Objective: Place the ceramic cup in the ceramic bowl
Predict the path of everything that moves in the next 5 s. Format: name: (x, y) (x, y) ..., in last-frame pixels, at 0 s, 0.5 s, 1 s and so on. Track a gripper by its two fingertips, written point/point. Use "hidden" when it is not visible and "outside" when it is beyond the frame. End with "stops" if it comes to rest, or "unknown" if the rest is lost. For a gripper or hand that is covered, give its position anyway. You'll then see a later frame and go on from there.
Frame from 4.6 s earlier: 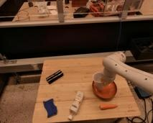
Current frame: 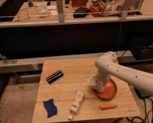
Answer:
white ceramic cup: (96, 84) (99, 83) (105, 83) stops
robot gripper: (96, 83)/(99, 86) (91, 81)/(108, 86) (92, 80)/(111, 87) stops

